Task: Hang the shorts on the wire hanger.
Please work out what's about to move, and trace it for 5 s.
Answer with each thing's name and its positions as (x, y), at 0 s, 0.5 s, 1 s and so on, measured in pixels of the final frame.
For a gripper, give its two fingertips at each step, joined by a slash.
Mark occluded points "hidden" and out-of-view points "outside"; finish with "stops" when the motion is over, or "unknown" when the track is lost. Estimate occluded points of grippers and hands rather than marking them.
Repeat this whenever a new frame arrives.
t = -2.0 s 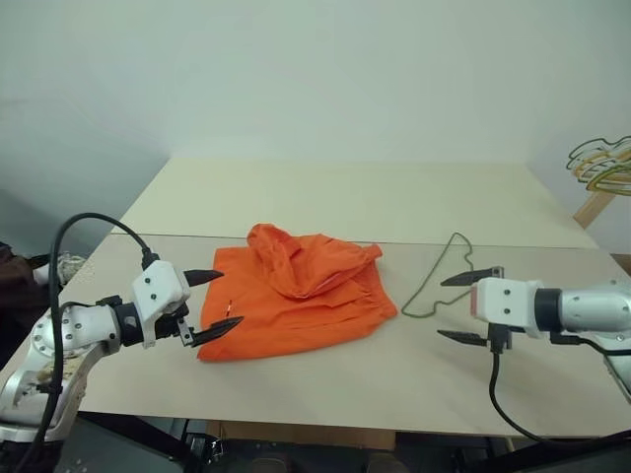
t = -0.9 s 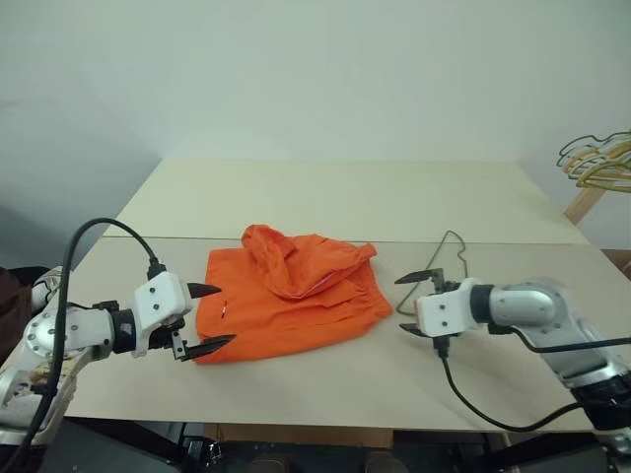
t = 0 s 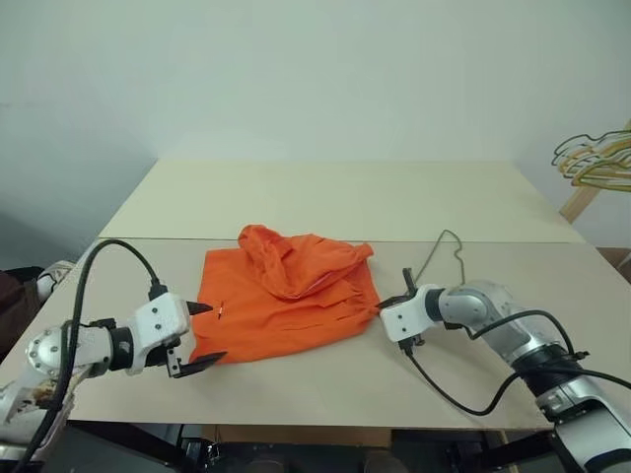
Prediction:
orange shorts: (283, 297) (280, 296) (281, 295) (281, 293) (275, 309) (272, 110) (274, 194) (278, 275) (278, 308) (280, 317) (280, 317)
green wire hanger: (439, 278) (439, 278) (440, 279) (439, 279) (443, 280) (434, 276) (397, 265) (408, 270) (428, 275) stops
left gripper: (214, 308)/(228, 352) (211, 331)/(219, 376) (209, 331)/(216, 359) (207, 340)/(209, 348) (193, 345)/(194, 349) (164, 129)/(166, 135) (164, 188)/(165, 192) (180, 324)/(180, 328) (183, 394)/(184, 405) (184, 388)/(183, 433) (205, 298)/(219, 354)
right gripper: (376, 306)/(379, 311) (372, 306)/(375, 311) (371, 309)/(374, 313) (370, 309)/(373, 313) (365, 328)/(367, 334) (402, 95)/(401, 101) (370, 199)/(370, 204) (364, 289)/(365, 294) (378, 328)/(383, 338) (386, 328)/(407, 362) (394, 273)/(378, 280)

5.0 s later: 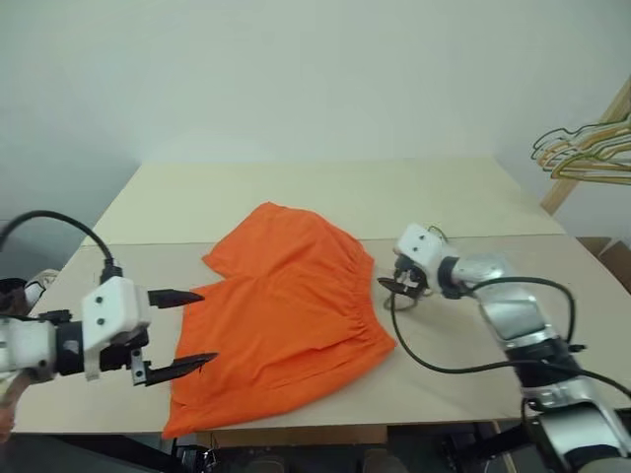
orange shorts: (280, 317) (277, 316) (273, 318) (269, 319) (270, 320) (271, 321) (268, 321) stops
green wire hanger: (428, 274) (423, 270) (409, 269) (405, 268) (407, 261) (410, 252) (390, 212) (320, 172) (304, 172) (301, 173) (290, 174)
left gripper: (205, 298)/(219, 354) (218, 306)/(228, 360) (219, 307)/(227, 360) (221, 309)/(229, 360) (231, 290)/(245, 336) (244, 262)/(267, 303) (261, 217)/(292, 235) (274, 177)/(293, 171) (287, 167)/(290, 167) (281, 165)/(284, 166) (264, 165)/(266, 167)
right gripper: (394, 273)/(378, 280) (409, 301)/(395, 298) (422, 302)/(413, 305) (409, 287)/(395, 297) (409, 285)/(398, 295) (410, 281)/(404, 288) (392, 251)/(390, 262) (342, 232)/(340, 236) (332, 235)/(329, 242) (329, 238)/(319, 255) (329, 255)/(323, 271)

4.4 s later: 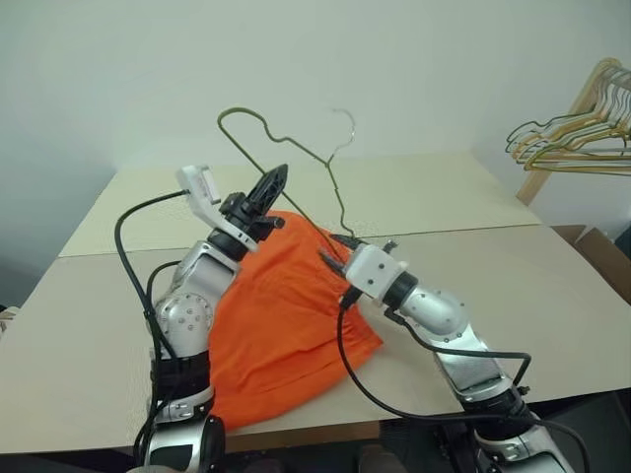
green wire hanger: (303, 172) (292, 174) (281, 175) (275, 175) (276, 177) (294, 193) (385, 253) (429, 292) (429, 311) (418, 314) (392, 302)
left gripper: (285, 165)/(288, 166) (267, 165)/(270, 167) (249, 166)/(252, 169) (239, 166)/(242, 169) (242, 169)/(245, 174) (253, 198)/(257, 213) (258, 264)/(264, 301) (263, 297)/(269, 342) (267, 303)/(272, 349) stops
right gripper: (329, 235)/(318, 251) (329, 252)/(322, 268) (329, 269)/(325, 285) (328, 277)/(326, 291) (322, 276)/(320, 280) (334, 284)/(332, 289) (412, 314)/(411, 318) (451, 339)/(450, 343) (452, 359)/(451, 363) (442, 364)/(441, 368) (414, 344)/(413, 348)

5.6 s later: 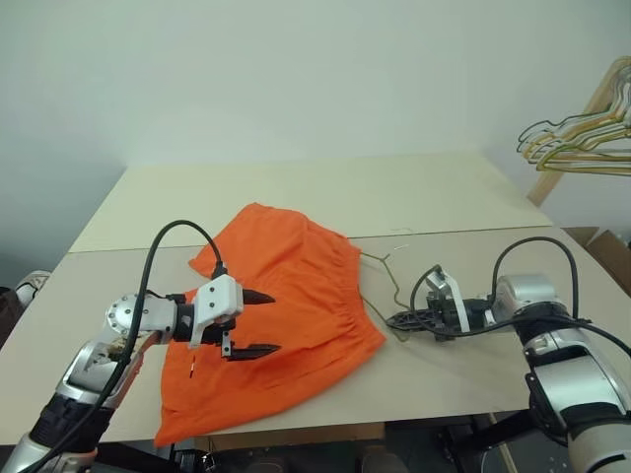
orange shorts: (268, 318) (286, 302) (281, 299) (272, 306) (267, 311) (262, 317) (260, 316) (259, 314) (258, 313) (267, 312) (297, 310)
green wire hanger: (367, 283) (367, 246) (349, 227) (329, 231) (323, 237) (317, 244) (314, 242) (310, 236) (306, 230) (305, 230) (301, 235)
left gripper: (276, 301)/(281, 347) (279, 285)/(287, 330) (283, 208)/(289, 255) (280, 158)/(283, 200) (277, 191)/(279, 215) (274, 224)/(276, 231) (268, 226)/(270, 230) (262, 223)/(264, 227) (256, 220)/(258, 224) (255, 221)/(256, 225) (251, 224)/(252, 228)
right gripper: (386, 320)/(385, 324) (382, 290)/(381, 294) (373, 280)/(373, 284) (367, 281)/(367, 284) (366, 280)/(366, 284) (366, 279)/(366, 283) (360, 281)/(360, 286) (354, 286)/(354, 291) (349, 292)/(347, 297) (357, 287)/(356, 290) (385, 270)/(385, 273)

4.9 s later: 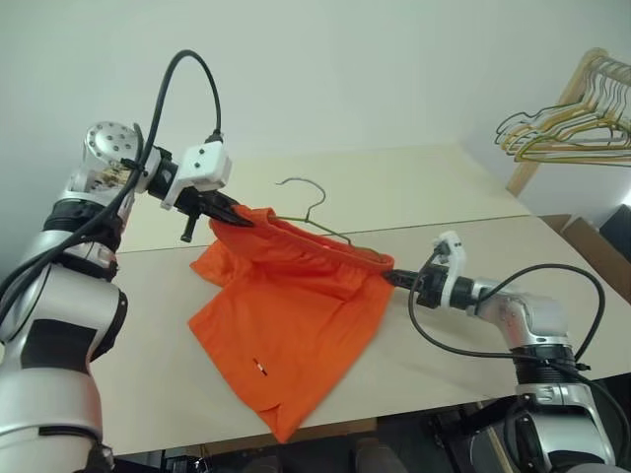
orange shorts: (294, 309) (306, 310) (325, 290) (330, 290) (336, 298) (340, 300) (360, 293) (380, 287) (380, 288) (377, 290) (390, 286)
green wire hanger: (303, 233) (296, 242) (314, 225) (317, 229) (322, 232) (326, 229) (355, 213) (381, 194) (379, 195) (375, 198) (404, 194)
left gripper: (252, 222)/(253, 226) (246, 229)/(247, 233) (265, 218)/(266, 222) (265, 223)/(266, 227) (271, 227)/(272, 231) (275, 214)/(278, 227) (260, 169)/(268, 208) (272, 174)/(274, 216) (271, 205)/(272, 217) (261, 213)/(262, 218) (259, 203)/(262, 219)
right gripper: (383, 273)/(383, 276) (393, 260)/(393, 264) (378, 233)/(377, 237) (370, 228)/(369, 232) (376, 230)/(374, 244) (377, 235)/(373, 249) (406, 236)/(403, 244) (438, 221)/(434, 228) (438, 220)/(434, 228) (435, 222)/(431, 229) (449, 222)/(446, 229)

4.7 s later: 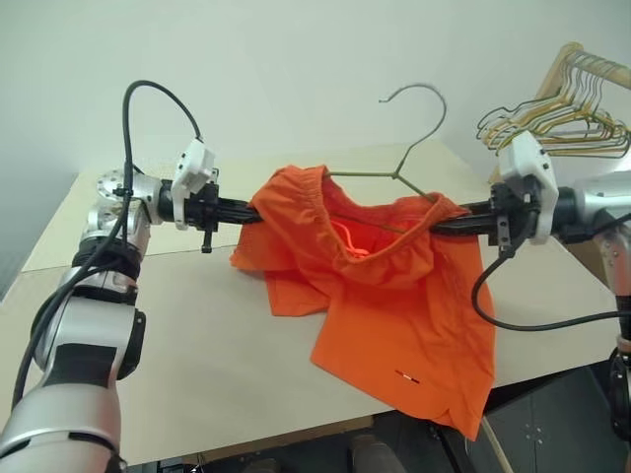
orange shorts: (377, 290) (400, 283) (422, 277) (459, 278) (506, 271) (553, 264) (563, 267) (564, 274) (565, 279) (565, 285) (564, 291)
green wire hanger: (375, 198) (424, 190) (473, 183) hidden hidden hidden hidden hidden hidden hidden hidden
left gripper: (262, 214)/(263, 219) (256, 196)/(261, 219) (251, 178)/(259, 220) (261, 173)/(272, 217) (273, 176)/(289, 222) (285, 180)/(305, 226) (292, 186)/(311, 233) (296, 190)/(314, 239) (300, 187)/(317, 238) (264, 204)/(285, 250) (228, 221)/(254, 261)
right gripper: (433, 222)/(429, 230) (461, 222)/(458, 228) (488, 222)/(486, 227) outside outside outside outside outside outside outside (433, 165)/(399, 201)

